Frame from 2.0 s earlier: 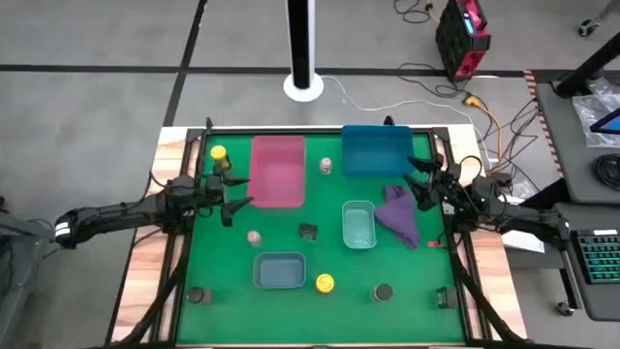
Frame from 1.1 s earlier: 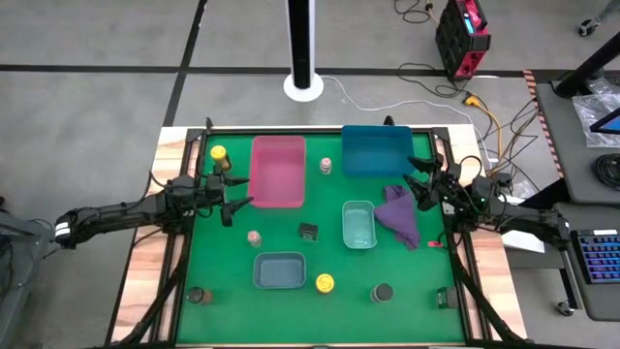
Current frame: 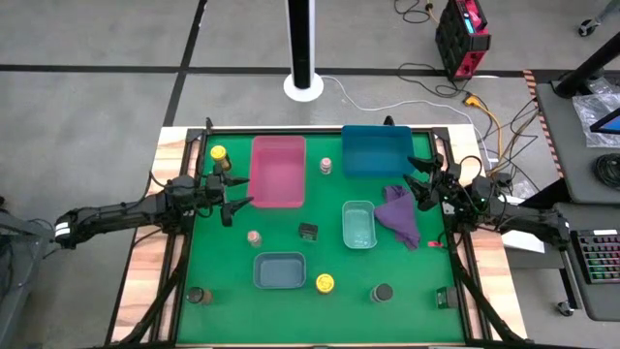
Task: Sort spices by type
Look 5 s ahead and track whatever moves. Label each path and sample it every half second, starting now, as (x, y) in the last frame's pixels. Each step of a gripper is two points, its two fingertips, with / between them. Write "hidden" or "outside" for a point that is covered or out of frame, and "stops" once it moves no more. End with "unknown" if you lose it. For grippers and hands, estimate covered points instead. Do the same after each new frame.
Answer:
robot's left gripper: (250, 182)/(254, 198) (250, 182)/(254, 198) (250, 182)/(254, 198) (250, 180)/(253, 195) (240, 153)/(241, 171) (234, 167)/(238, 183) (238, 167)/(244, 181) (243, 173)/(251, 184) (240, 176)/(248, 187) (240, 176)/(246, 188) (240, 171)/(246, 183)
robot's right gripper: (398, 175)/(403, 159) (398, 175)/(403, 159) (397, 177)/(404, 158) (402, 167)/(407, 154) (390, 154)/(399, 145) (360, 151)/(372, 139) (341, 170)/(354, 157) (319, 196)/(329, 181) (317, 204)/(332, 193) (311, 227)/(320, 209) (306, 234)/(311, 215)

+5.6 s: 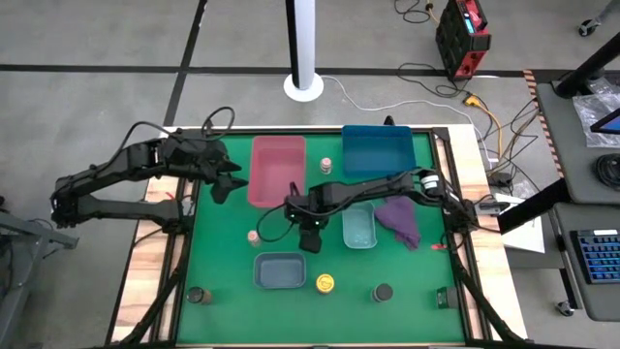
green spice tin with black lid: hidden hidden (309, 159) (302, 143) (298, 142) (292, 139) (276, 147) (276, 150) stops
robot's left gripper: (242, 170)/(248, 183) (254, 161)/(259, 175) (274, 149)/(274, 166) (295, 139)/(296, 156) (308, 146)/(305, 156) (293, 141)/(290, 145) (275, 152)/(270, 154) (280, 157)/(276, 156) stops
robot's right gripper: (308, 240)/(312, 223) (308, 227)/(309, 221) (311, 149)/(314, 144) (305, 149)/(308, 142) (301, 148)/(304, 142) (298, 146)/(303, 131) (314, 147)/(316, 126) (307, 155)/(301, 138) (299, 157)/(289, 148) (291, 160)/(283, 155) (289, 157)/(284, 154)

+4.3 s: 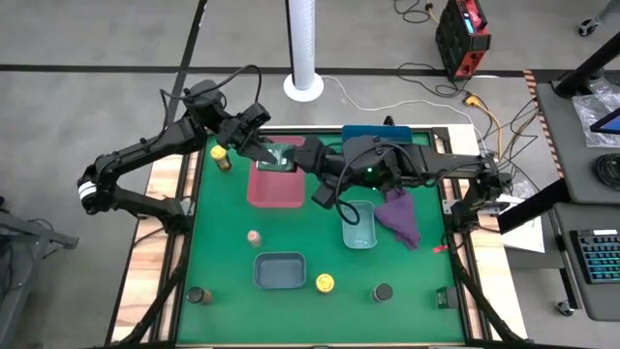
green spice tin with black lid: (277, 157) (277, 157) (281, 145) (301, 124) (340, 127) (361, 131) (370, 140) (377, 143) (392, 148) stops
robot's left gripper: (279, 165)/(275, 163) (279, 164)/(275, 163) (280, 150)/(269, 150) (277, 112)/(268, 116) (270, 101)/(262, 106) (244, 103)/(244, 110) (224, 99)/(227, 108) (229, 99)/(234, 107) (228, 100)/(233, 109) (233, 101)/(238, 108) (232, 98)/(237, 105)
robot's right gripper: (293, 160)/(284, 154) (288, 161)/(283, 158) (291, 151)/(288, 146) (312, 131)/(312, 121) (355, 133)/(358, 129) (355, 128)/(361, 126) (371, 137)/(377, 136) (372, 145)/(378, 145) (389, 144)/(395, 144) stops

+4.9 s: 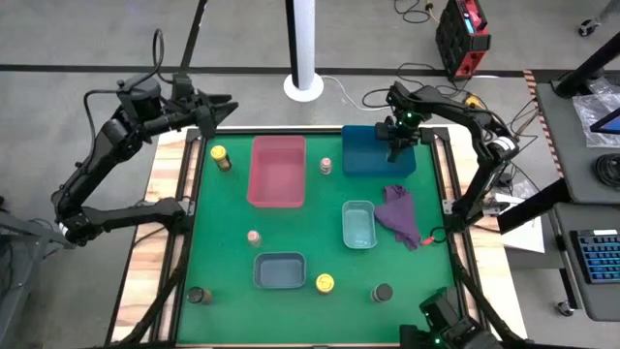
robot's left gripper: (232, 98)/(238, 105) (230, 98)/(236, 105) (228, 104)/(233, 109) (226, 124)/(234, 128) (226, 144)/(239, 148) (212, 141)/(225, 144) (211, 145)/(226, 149) (213, 150)/(229, 155) (214, 152)/(230, 157) (215, 153)/(227, 156) (212, 148)/(223, 152)
robot's right gripper: (389, 146)/(399, 147) (389, 142)/(399, 142) (389, 132)/(399, 131) (375, 109)/(385, 107) (365, 110)/(373, 107) (356, 119)/(366, 115) stops

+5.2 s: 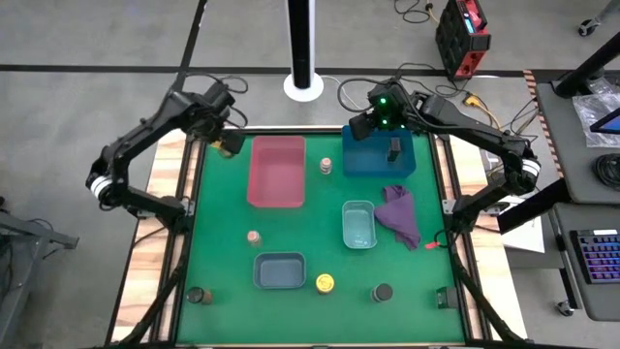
spice jar with yellow lid: (221, 146) (247, 153) (258, 158) (260, 164) (263, 170) (266, 166) stops
robot's left gripper: (217, 139)/(229, 144) (249, 137)/(259, 144) (260, 154)/(269, 162) (263, 158)/(271, 167) (259, 162)/(268, 171) (264, 157)/(273, 166) (262, 157)/(272, 166) (261, 155)/(273, 167) (263, 144)/(274, 158) (260, 132)/(270, 147) (234, 117)/(246, 132)
robot's right gripper: (356, 120)/(366, 116) (356, 121)/(366, 116) (373, 131)/(384, 127) (373, 131)/(384, 127) (373, 130)/(384, 126) (373, 130)/(384, 127) (373, 131)/(384, 127) (373, 131)/(384, 127) (371, 130)/(382, 126) (341, 146)/(347, 137) (323, 166)/(325, 155)

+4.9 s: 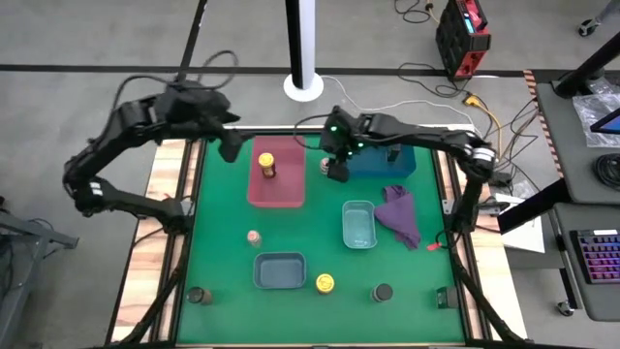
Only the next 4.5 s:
small shaker with pink cap: (325, 166) hidden (325, 166) (325, 166) hidden hidden (328, 193) (340, 203) (352, 213) (359, 222)
robot's left gripper: (239, 119)/(251, 134) (220, 114)/(232, 129) (219, 113)/(230, 130) (220, 112)/(231, 129) (220, 111)/(232, 128) (227, 112)/(239, 128) (226, 112)/(238, 128) (227, 112)/(238, 128) (229, 112)/(240, 128) (236, 111)/(248, 127)
robot's right gripper: (326, 164)/(328, 154) (319, 162)/(321, 152) (322, 163)/(324, 150) (324, 172)/(327, 156) (324, 169)/(326, 160) (324, 164)/(326, 157) (330, 197)/(330, 187) (361, 221)/(362, 212) stops

